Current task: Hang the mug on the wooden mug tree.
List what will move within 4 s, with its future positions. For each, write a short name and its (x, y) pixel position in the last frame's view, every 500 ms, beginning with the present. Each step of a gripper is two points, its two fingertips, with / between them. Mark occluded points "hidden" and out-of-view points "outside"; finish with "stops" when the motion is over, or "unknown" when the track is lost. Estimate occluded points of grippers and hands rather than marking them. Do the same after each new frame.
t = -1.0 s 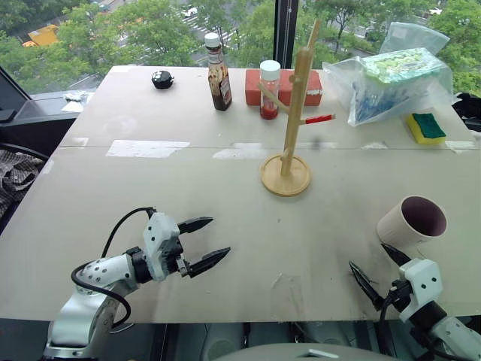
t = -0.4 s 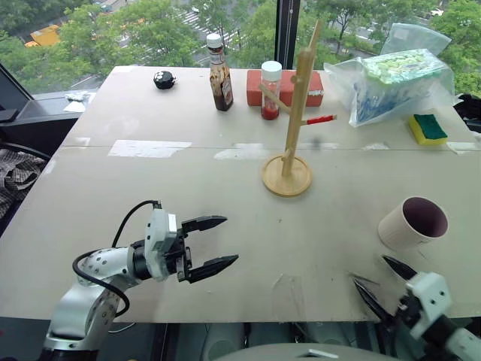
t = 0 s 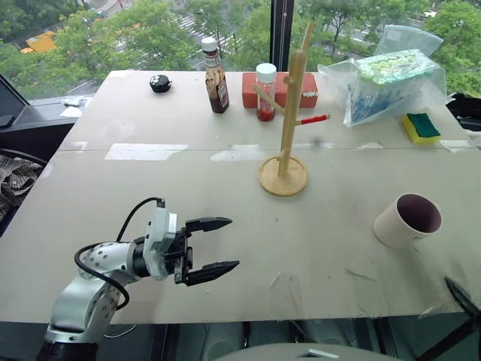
pale mug with purple interior: (407, 220) (404, 220) (400, 219) (398, 209) (379, 185) (357, 137) (332, 137) (307, 151) (318, 144)
left gripper: (232, 221)/(240, 262) (233, 221)/(238, 265) (235, 221)/(237, 267) (233, 212)/(237, 257) (232, 206)/(238, 247) (225, 202)/(236, 240) (202, 183)/(222, 217) (191, 175)/(218, 208) (191, 199)/(213, 223)
right gripper: (445, 278)/(479, 261) (429, 257)/(457, 234) (413, 236)/(434, 207) (398, 211)/(407, 199) (380, 187)/(389, 174) (357, 135)/(363, 122) (331, 131)/(334, 118) (305, 141)/(309, 114) (361, 158)/(377, 132)

